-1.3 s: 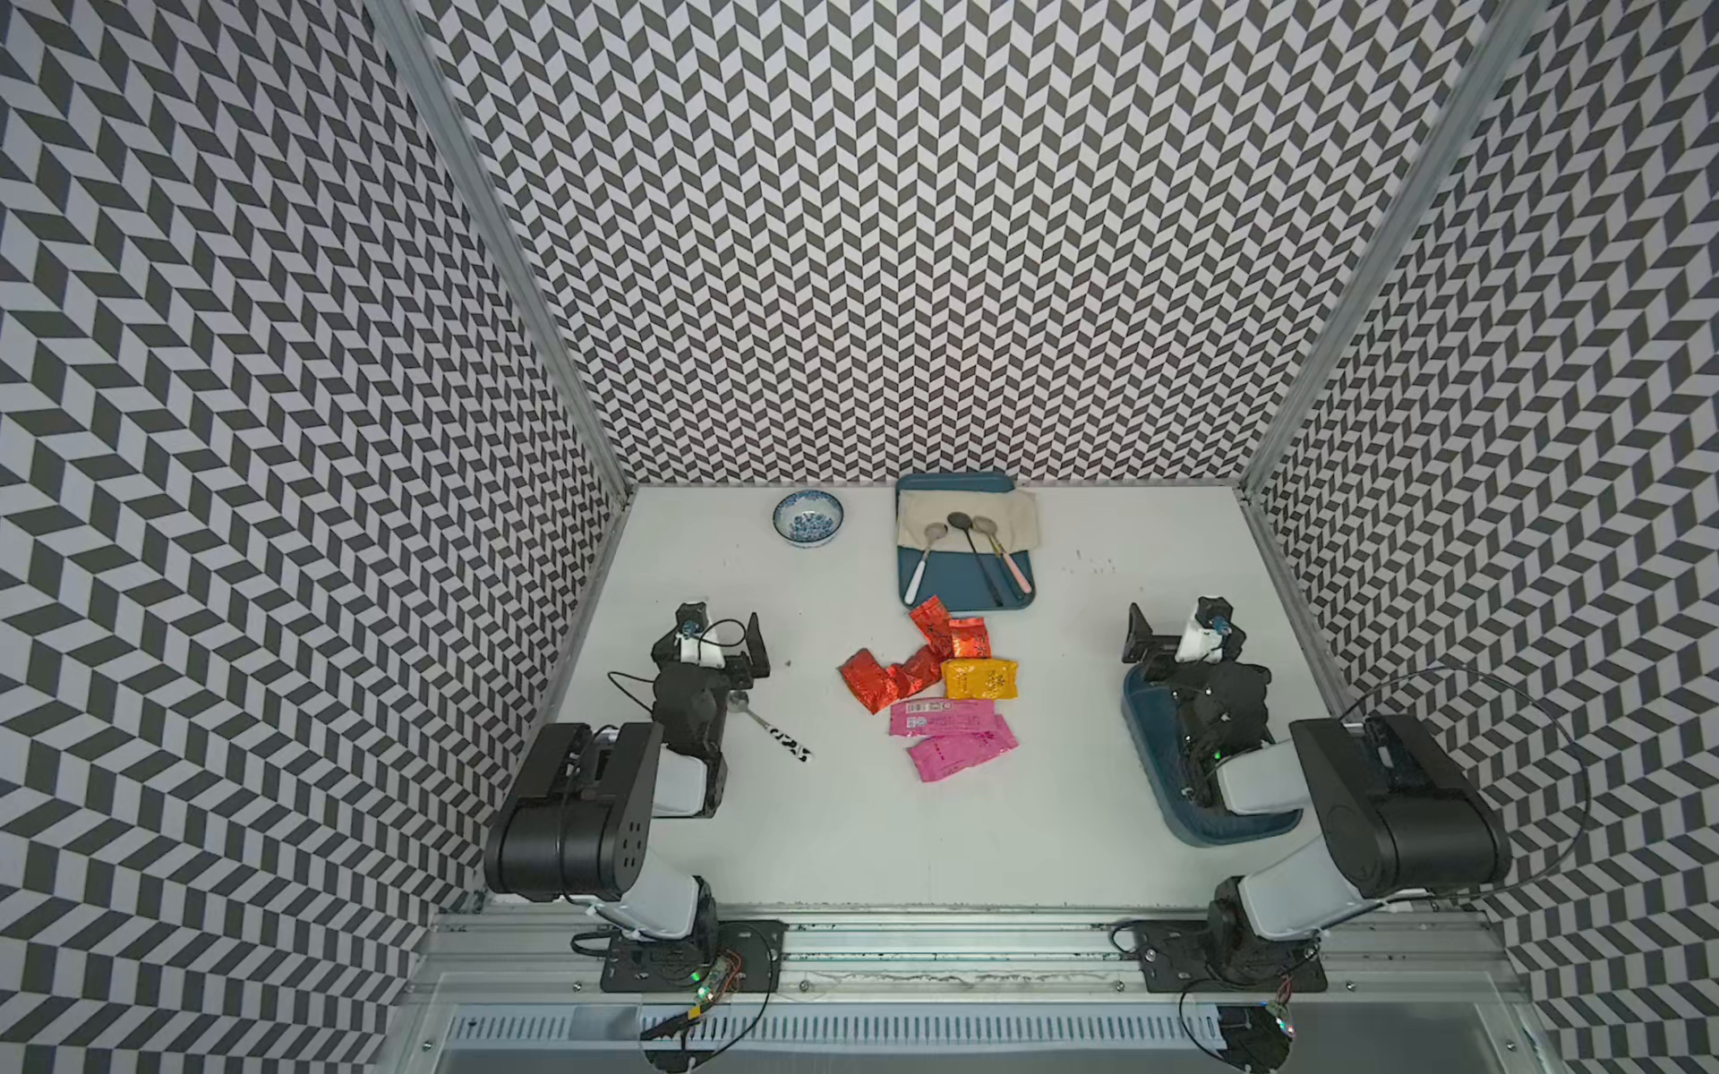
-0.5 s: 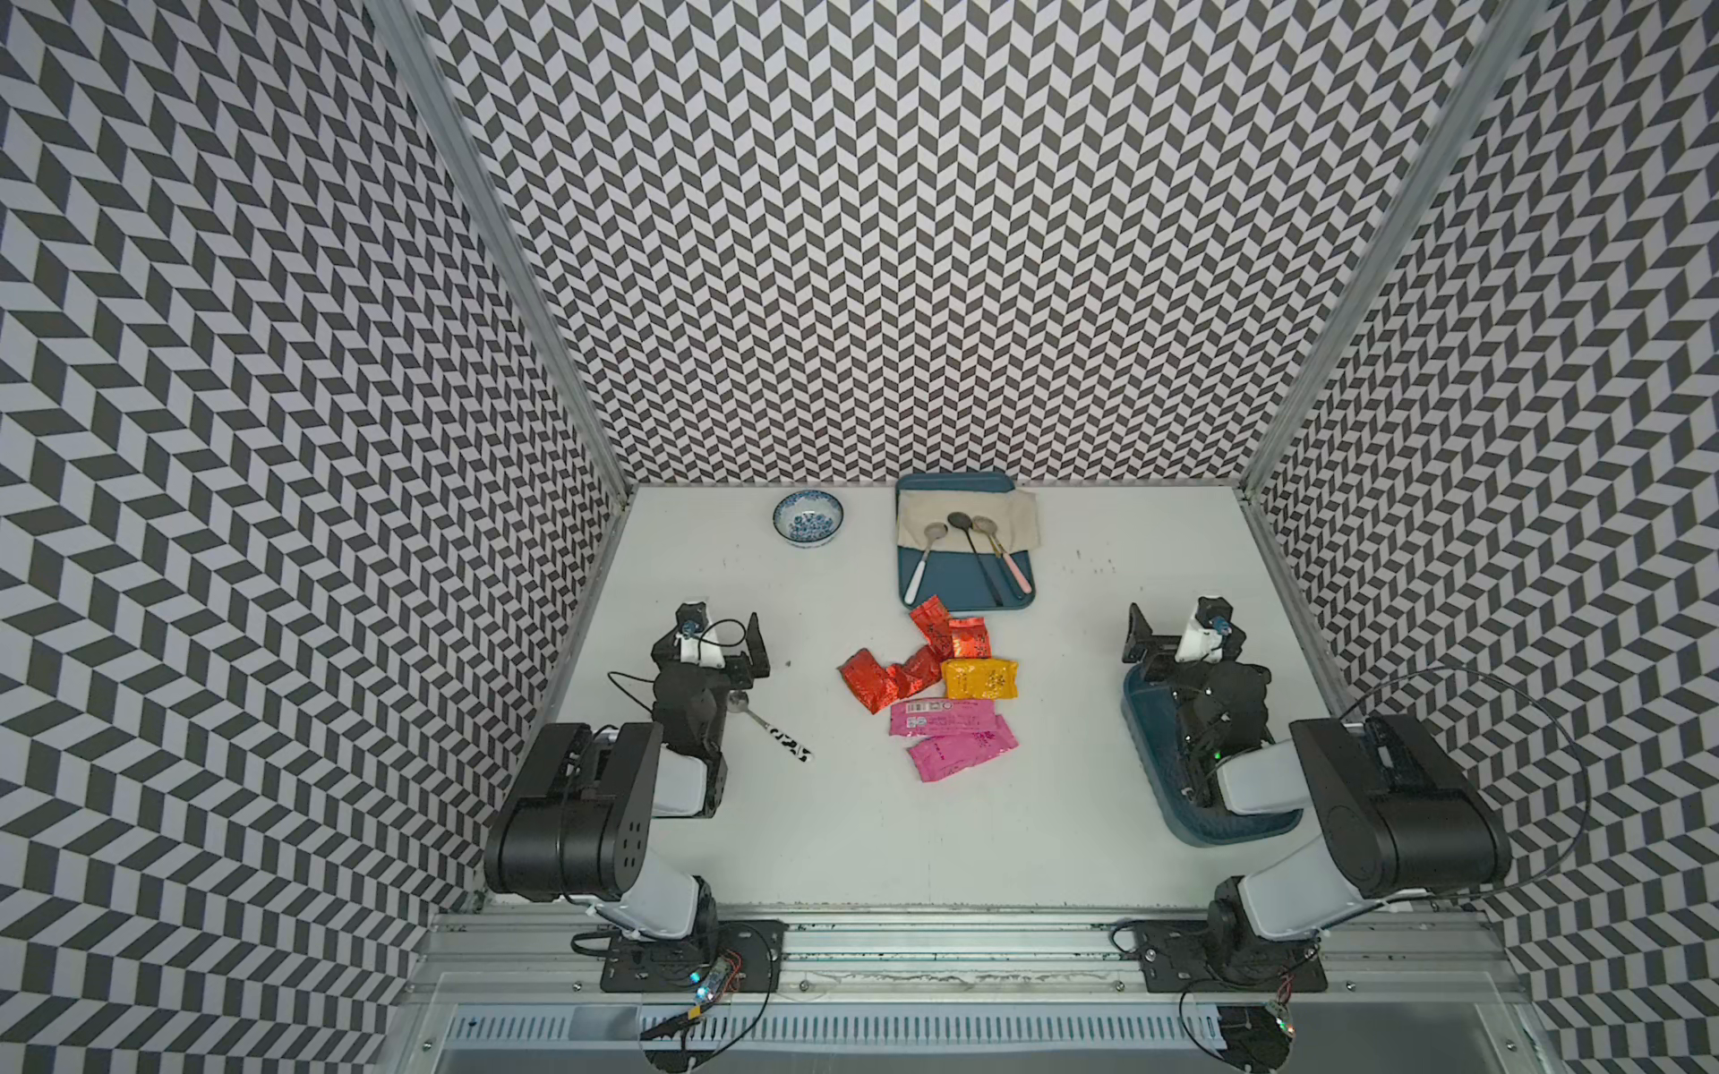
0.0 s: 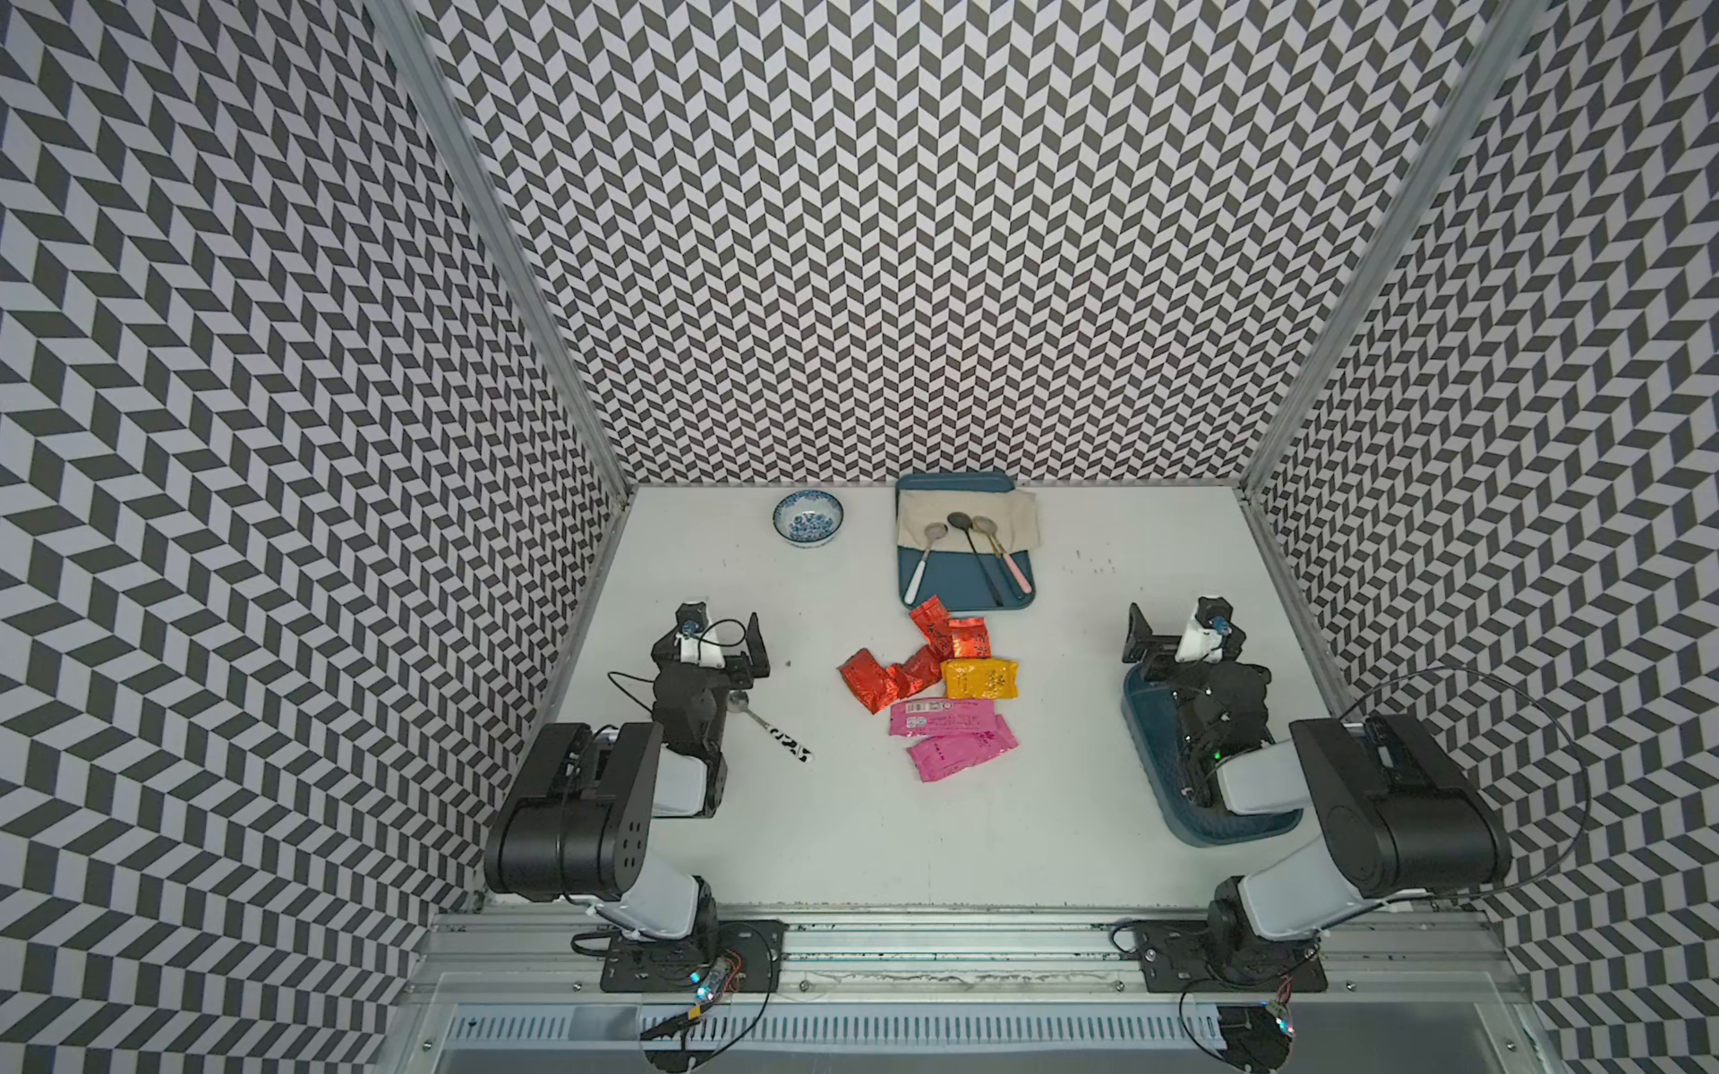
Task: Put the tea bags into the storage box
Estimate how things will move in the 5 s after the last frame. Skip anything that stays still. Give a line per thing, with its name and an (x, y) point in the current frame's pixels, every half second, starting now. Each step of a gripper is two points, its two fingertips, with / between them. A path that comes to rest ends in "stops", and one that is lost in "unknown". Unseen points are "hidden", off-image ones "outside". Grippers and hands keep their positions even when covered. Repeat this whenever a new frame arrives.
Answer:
teal storage box: (1211, 754) (1211, 754) (1211, 754) (1211, 754) (1186, 710) (1156, 671) (1121, 635) stops
yellow tea bag: (980, 679) (980, 679) (980, 679) (980, 679) (980, 679) (980, 679) (980, 679) (980, 679) (980, 679) (978, 663) (990, 642)
red tea bag: (970, 642) (970, 642) (970, 642) (970, 642) (970, 642) (970, 642) (970, 642) (970, 642) (970, 642) (984, 658) (999, 674)
robot's left gripper: (688, 622)/(755, 617) (685, 597)/(753, 590) (743, 562)/(799, 540) (776, 609)/(830, 588) (764, 610)/(821, 591) (756, 629)/(814, 609) (755, 638)/(814, 618) stops
robot's right gripper: (1133, 606)/(1204, 608) (1142, 598)/(1215, 603) (1132, 545)/(1173, 557) (1123, 693)/(1156, 703) (1112, 667)/(1123, 670) (1054, 594)/(1065, 597) (1017, 608)/(1049, 610) (996, 684)/(1024, 688) (987, 679)/(1018, 682) (986, 674)/(991, 675) (1006, 628)/(1008, 628)

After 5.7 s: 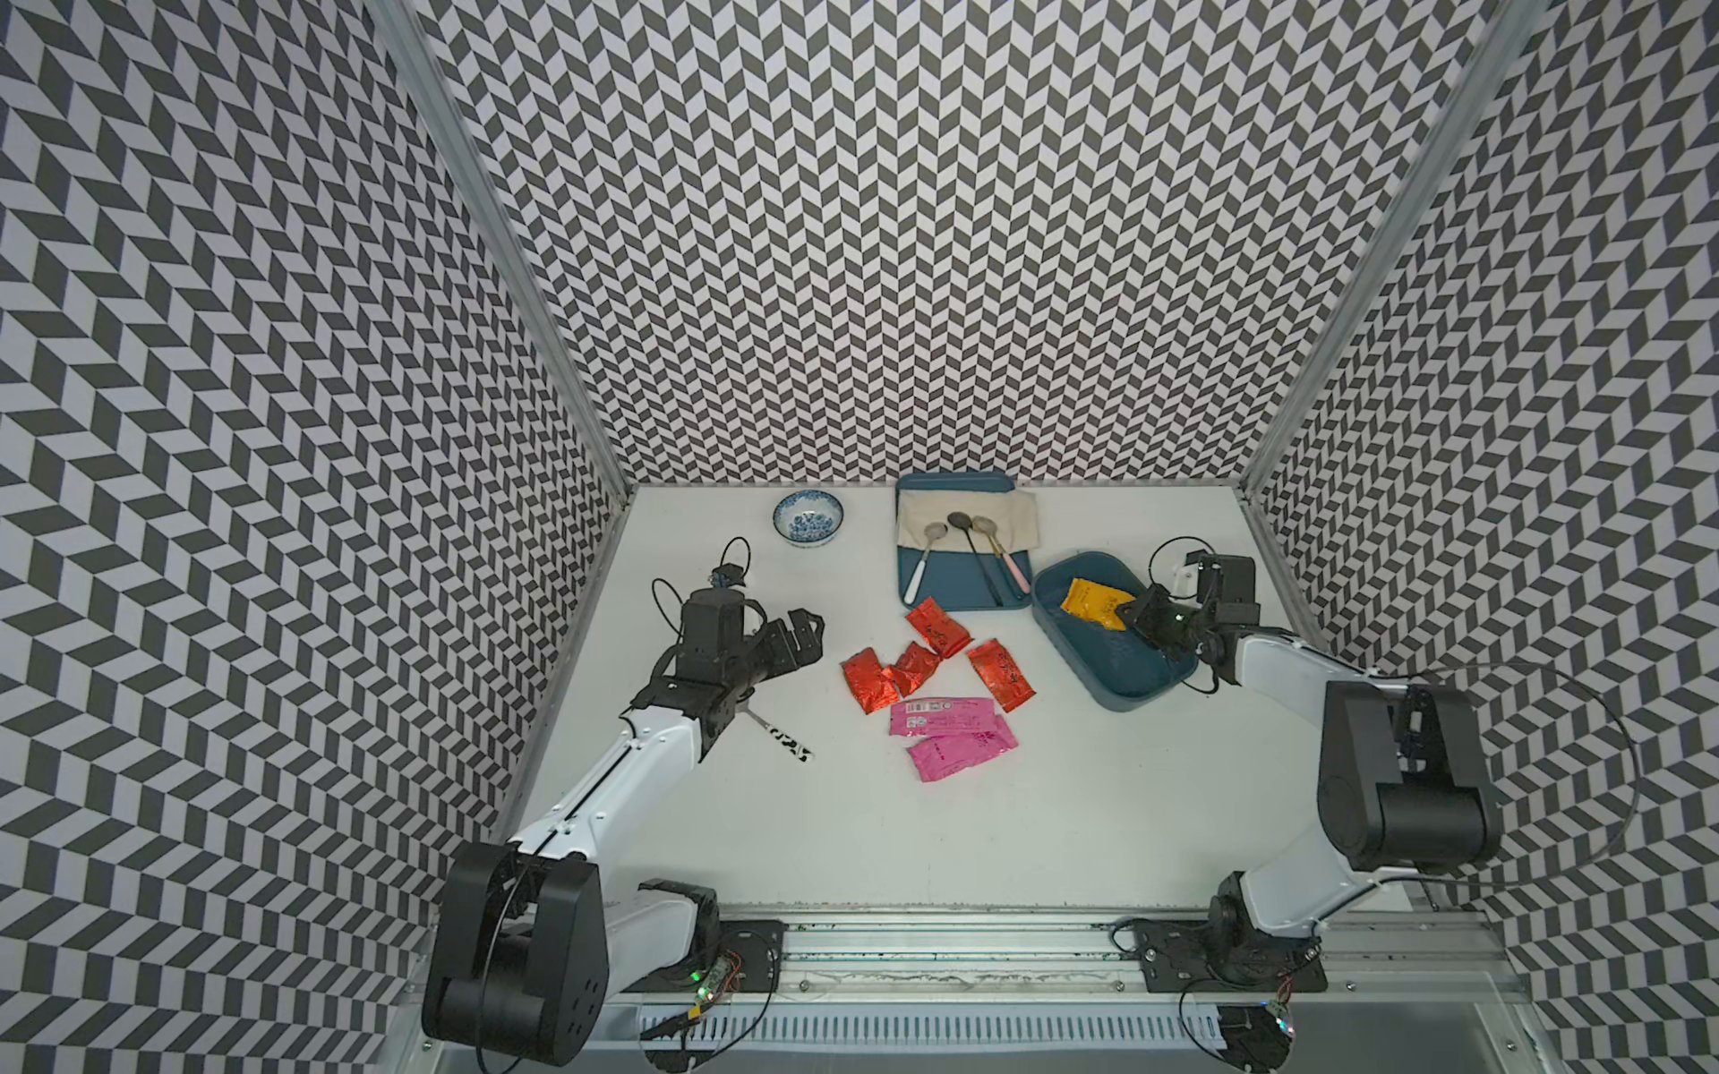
red tea bag: (999, 674) (999, 674) (999, 674) (998, 668) (996, 656) (995, 644) (1038, 603) (1091, 583) (1066, 609) stops
robot's left gripper: (765, 643)/(822, 622) (767, 644)/(823, 622) (769, 645)/(824, 622) (768, 647)/(823, 625) (766, 646)/(822, 625) (764, 648)/(820, 627) (764, 648)/(820, 627) (764, 649)/(820, 628) (764, 649)/(820, 628) (780, 653)/(832, 636) (816, 685)/(834, 680)
robot's right gripper: (1117, 609)/(1120, 612) (1099, 599)/(1125, 612) (990, 653)/(1028, 653) (985, 649)/(1016, 648) (991, 656)/(1006, 655) (992, 655)/(994, 655) (1052, 554)/(1054, 555) (1093, 562)/(1095, 562) (1074, 584)/(1090, 583) (1002, 594)/(1027, 590) (943, 680)/(965, 682)

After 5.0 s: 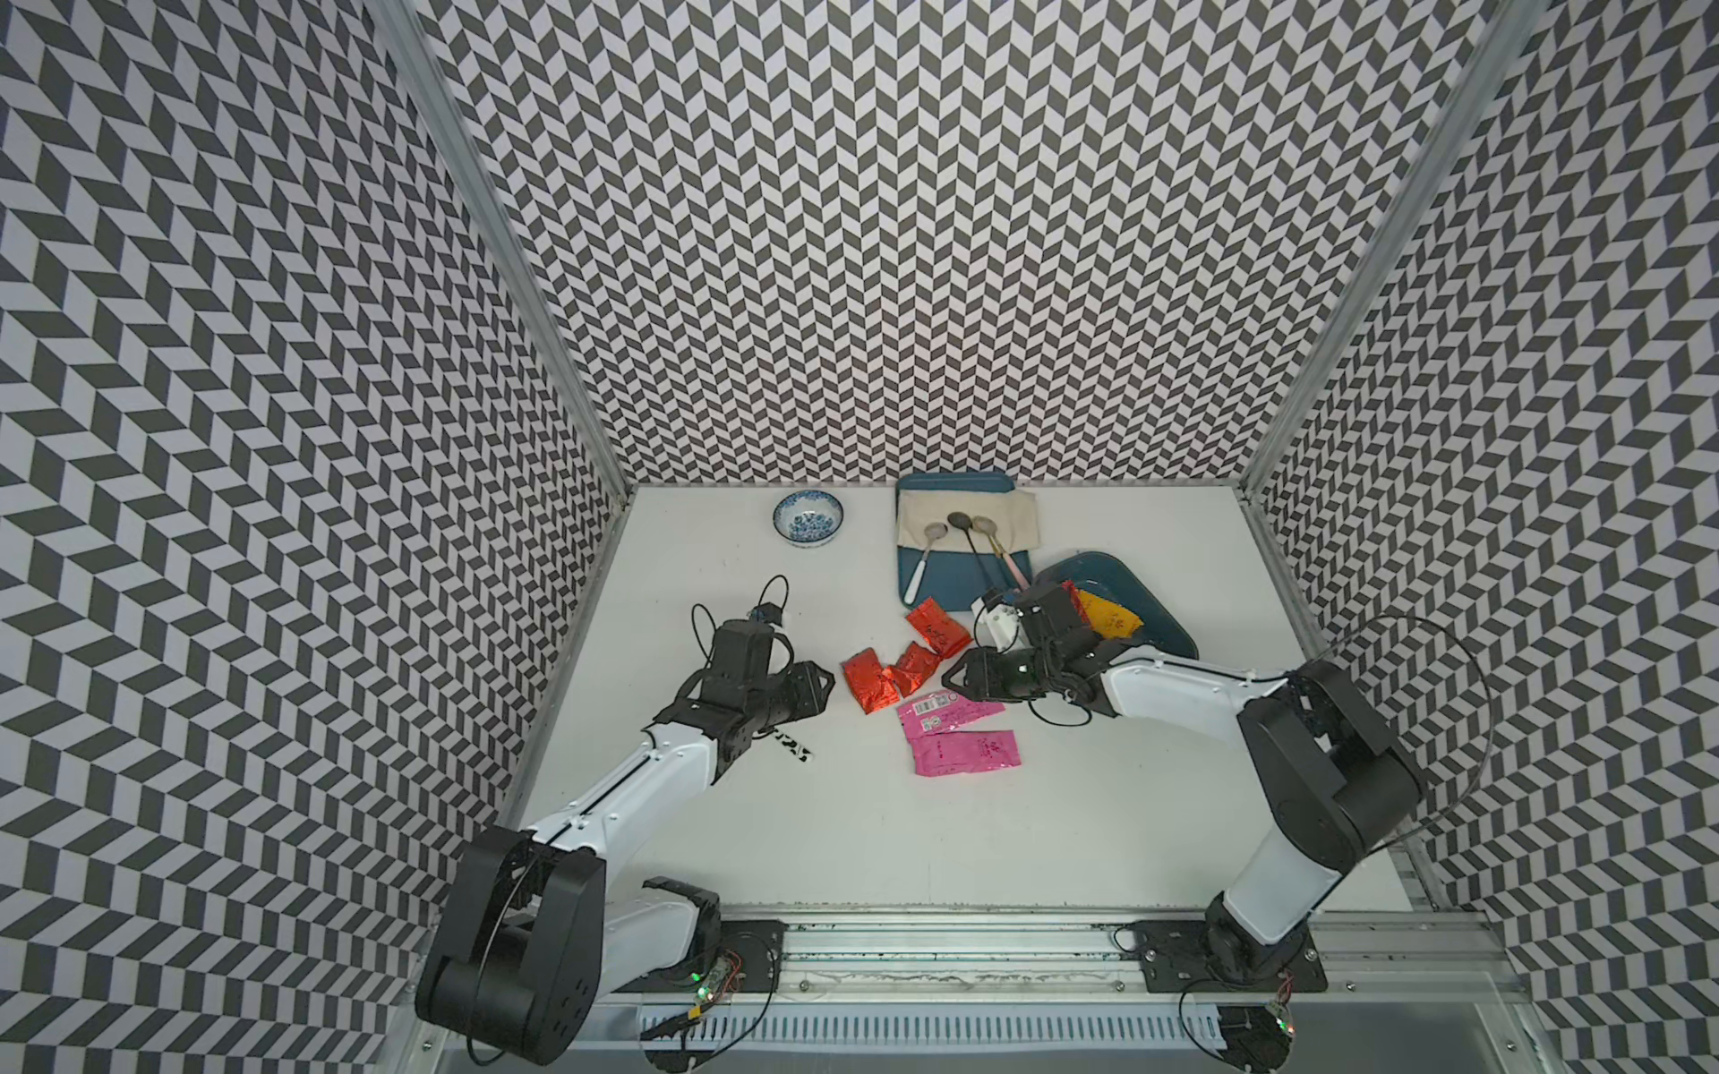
red tea bag: (911, 669) (911, 669) (911, 671) (913, 677) (974, 642) (1082, 581) (1082, 589) (1066, 607) hidden (1066, 607) (1066, 607)
robot's left gripper: (816, 685)/(834, 680) (859, 651)/(860, 651) (891, 667)/(893, 667) (901, 680)/(902, 680) (880, 628)/(881, 628) (866, 665)/(868, 665) (866, 665)/(868, 665) (859, 664)/(861, 663) (841, 678)/(843, 678) (843, 691)/(845, 691) (857, 705)/(859, 704)
robot's right gripper: (943, 680)/(965, 682) (918, 664)/(939, 672) (914, 662)/(936, 672) (918, 673)/(923, 675) (942, 629)/(945, 630) (1102, 560)/(1105, 561) (1088, 588)/(1091, 588) (1069, 591)/(1091, 593) (952, 649)/(979, 649) (890, 686)/(913, 690) (878, 679)/(897, 683)

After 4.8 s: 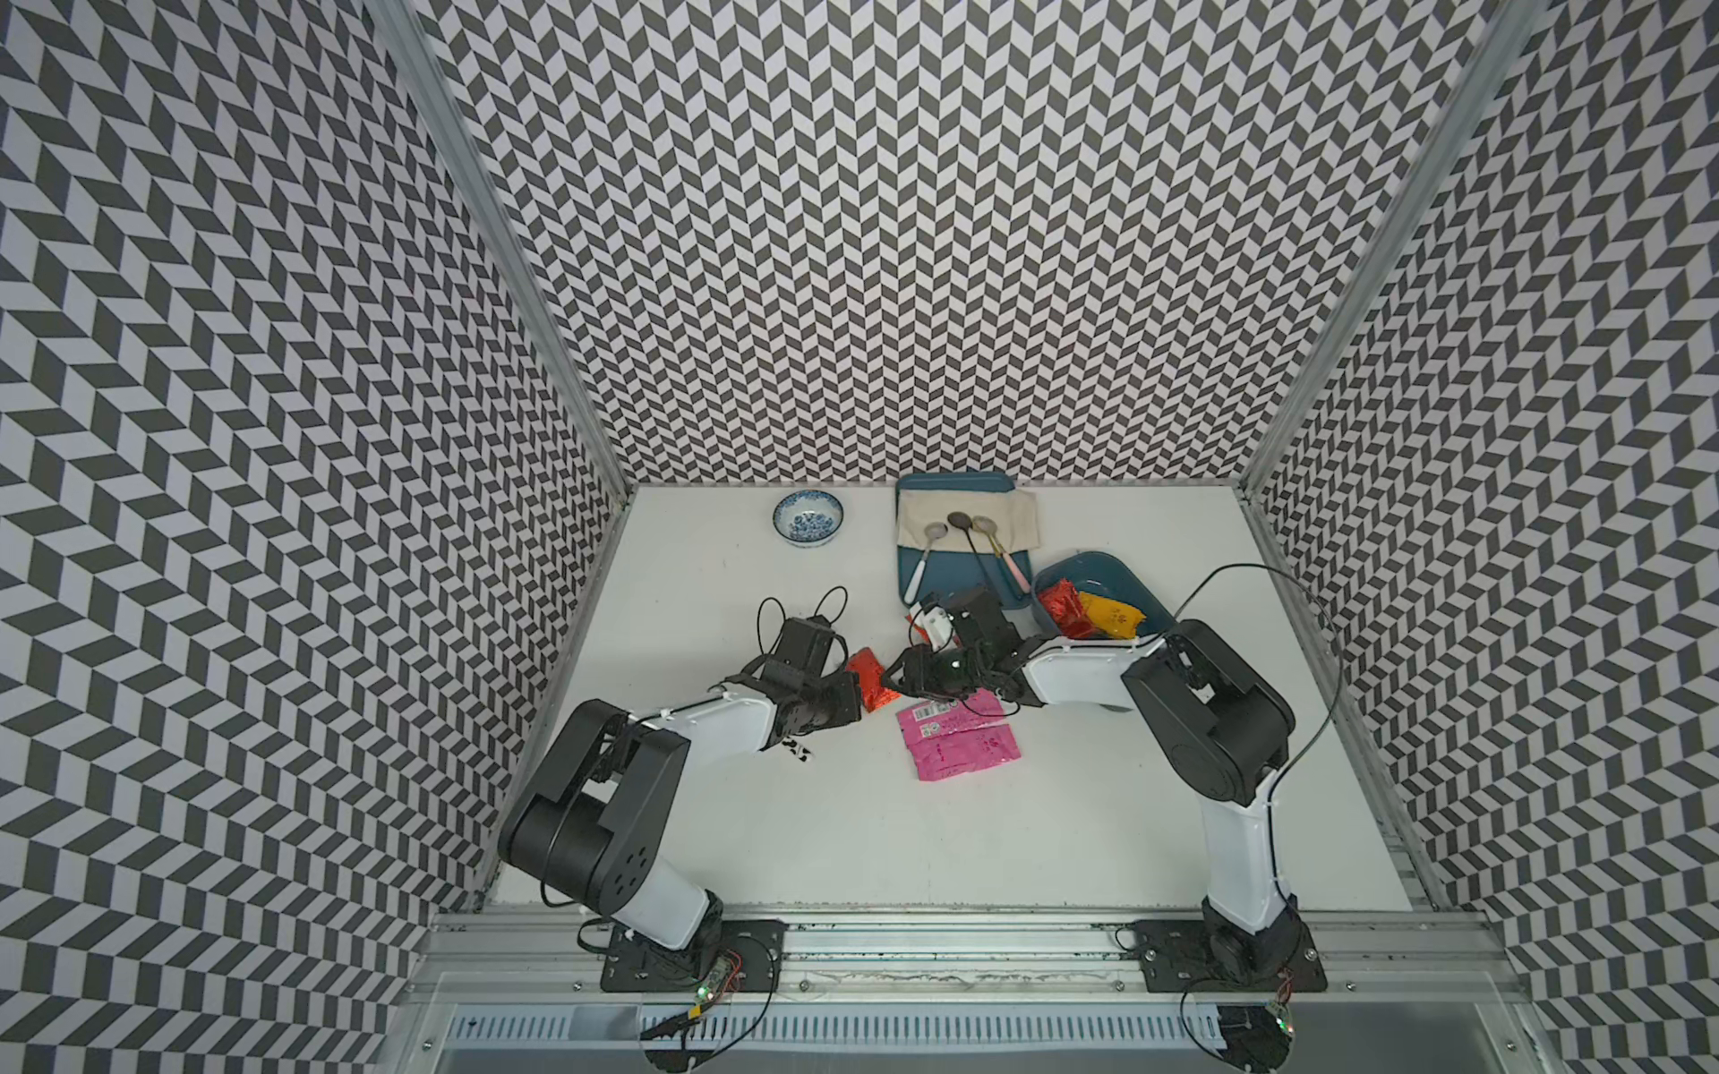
red tea bag: (873, 679) (867, 676) (868, 666) (974, 616) (1107, 604) (1115, 636) (1120, 661) stops
robot's left gripper: (855, 703)/(857, 703) (857, 704)/(859, 704) (850, 693)/(852, 693) (849, 673)/(850, 673) (855, 679)/(856, 679) (855, 678)/(856, 678) (859, 675)/(861, 674) (882, 650)/(884, 649) (891, 656)/(892, 656) stops
robot's right gripper: (881, 680)/(900, 684) (880, 684)/(892, 687) (884, 680)/(886, 680) (983, 612)/(985, 613) (1123, 620)/(1125, 621) (1128, 662)/(1140, 669) (1091, 608)/(1121, 618) (974, 614)/(1001, 616) (948, 616)/(975, 617) (933, 636)/(954, 637) (939, 643)/(942, 644)

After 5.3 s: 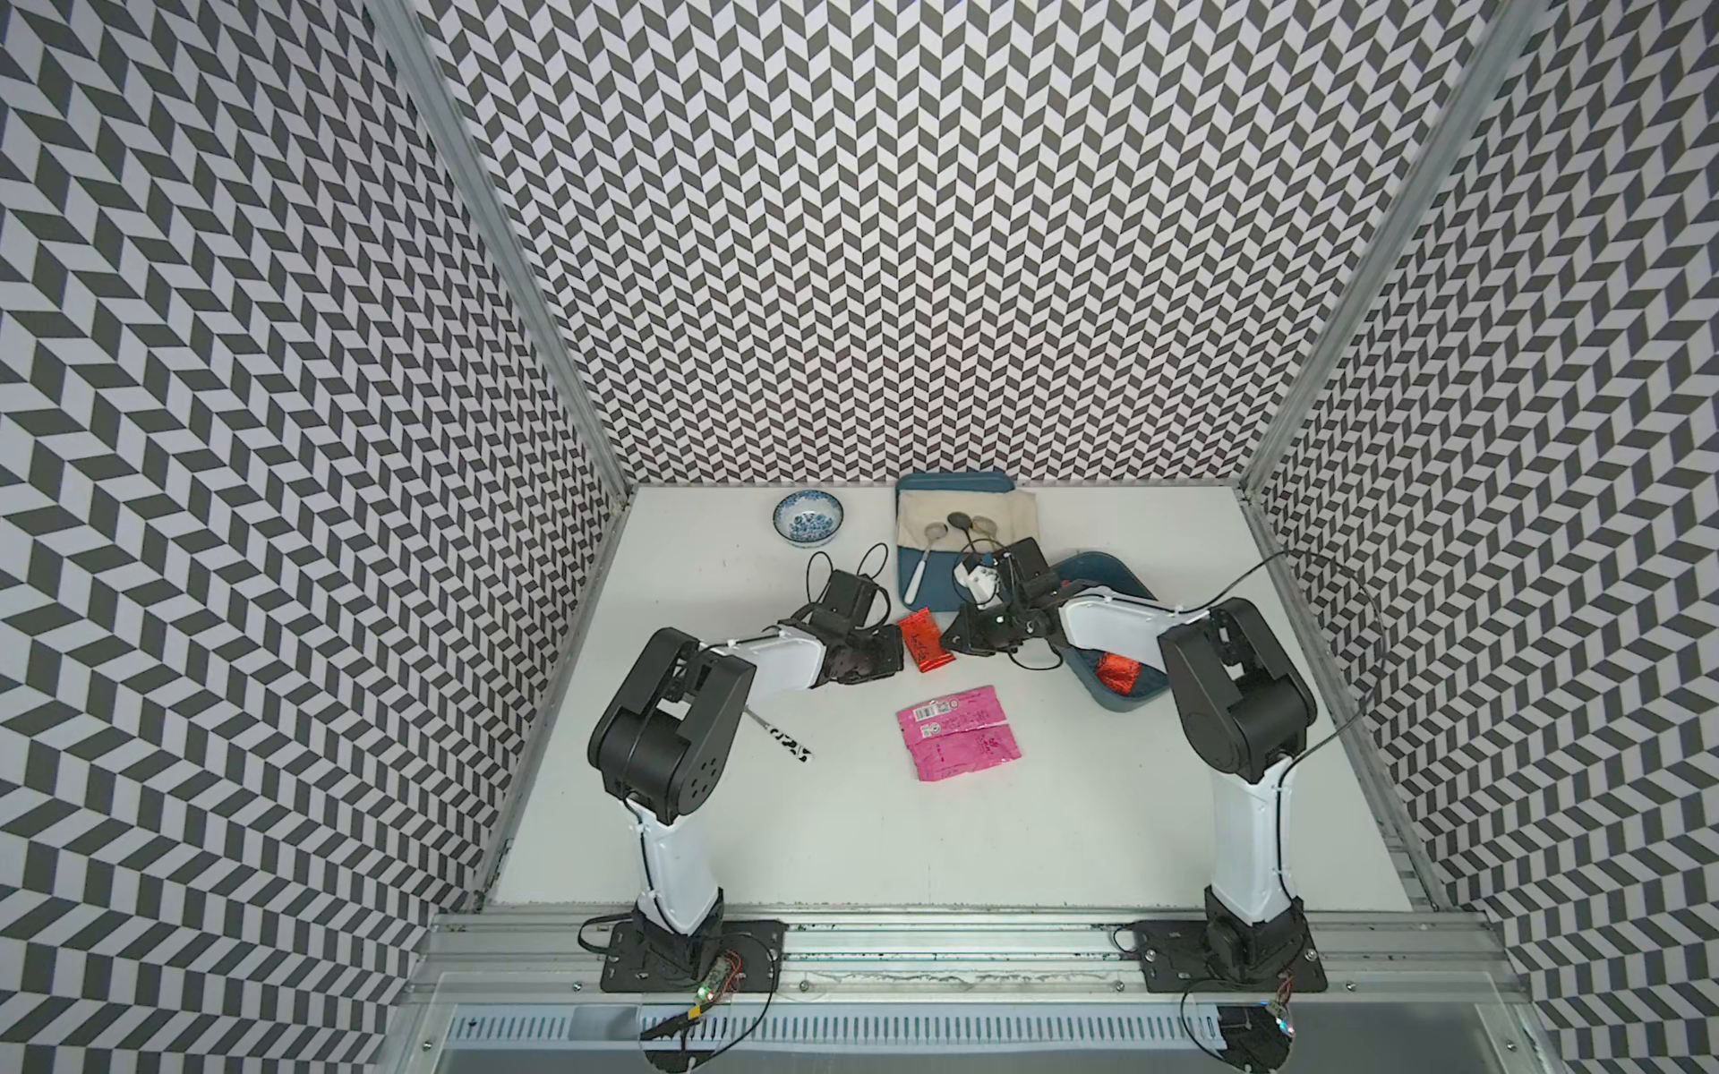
red tea bag: (924, 639) (991, 583) (1090, 614) (1121, 651) hidden (1131, 661) stops
pink tea bag: (951, 712) (951, 712) (951, 712) (951, 712) (951, 712) (951, 713) (952, 714) (954, 713) (954, 709) (958, 700) (995, 631)
robot's left gripper: (901, 659)/(903, 659) (885, 655)/(887, 655) (882, 663)/(884, 662) (878, 667)/(880, 667) (881, 674)/(883, 673) (898, 715)/(899, 714) (900, 732)/(902, 732) (904, 732)/(906, 731) (906, 727)/(908, 727) (906, 727)/(908, 727) (869, 693)/(871, 692)
robot's right gripper: (941, 641)/(943, 642) (1011, 587)/(1014, 588) (1130, 620)/(1133, 621) (1128, 647)/(1143, 654) (1042, 638)/(1069, 642) (991, 692)/(1018, 696) (985, 697)/(1012, 702) (977, 700)/(1001, 705) (962, 705)/(983, 708) (969, 711)/(973, 712) (990, 643)/(992, 644)

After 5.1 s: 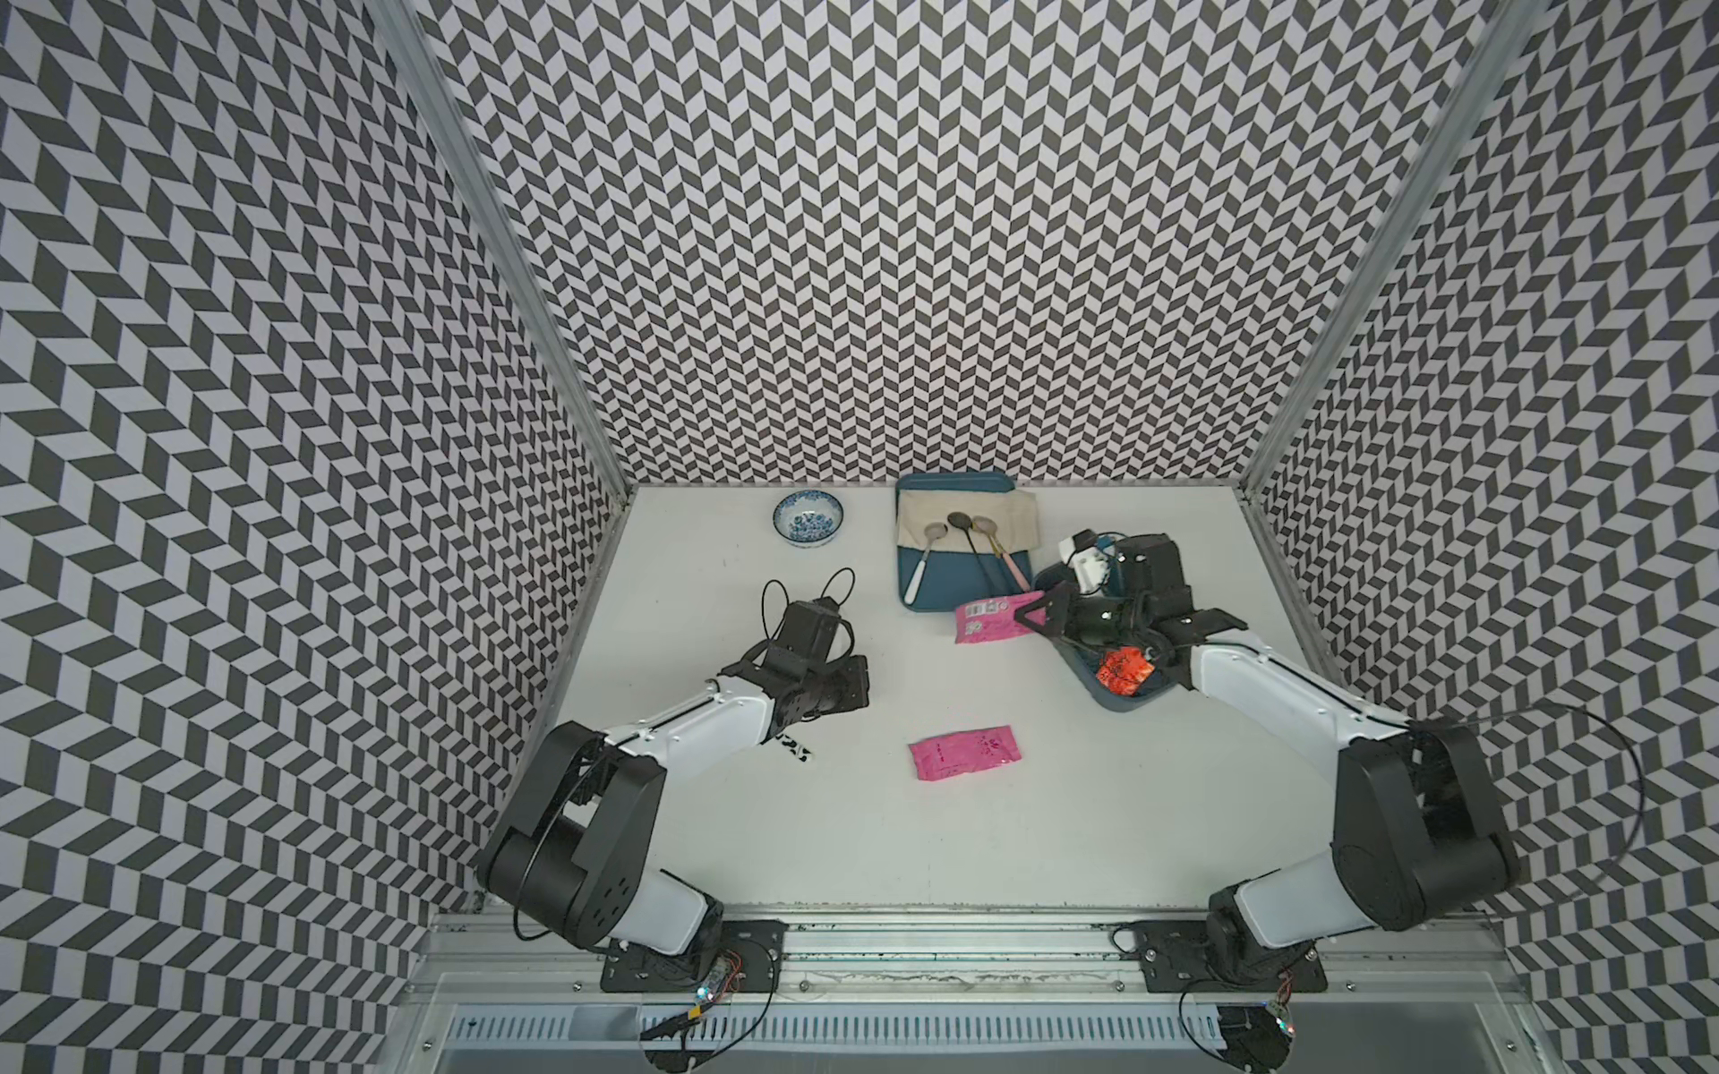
pink tea bag: (1002, 618) (1110, 570) (1119, 602) (1105, 605) stops
pink tea bag: (967, 752) (967, 752) (967, 752) (967, 752) (967, 752) (967, 752) (966, 752) (964, 740) (1012, 695) (1083, 658) (1125, 636)
robot's left gripper: (865, 686)/(867, 686) (866, 688)/(868, 688) (864, 698)/(865, 698) (865, 695)/(867, 695) (892, 699)/(893, 699) (914, 756)/(916, 756) (912, 767)/(914, 768) (908, 765)/(909, 765) (887, 727)/(888, 727) stops
robot's right gripper: (1017, 614)/(1019, 615) (1129, 573)/(1131, 575) (1132, 595)/(1134, 598) (1116, 609)/(1126, 625) (1054, 631)/(1080, 647) (1009, 736)/(1037, 745) (995, 742)/(1016, 750) (1003, 742)/(1005, 743) (1051, 622)/(1052, 623) (1160, 608)/(1162, 610) (1149, 676)/(1151, 678)

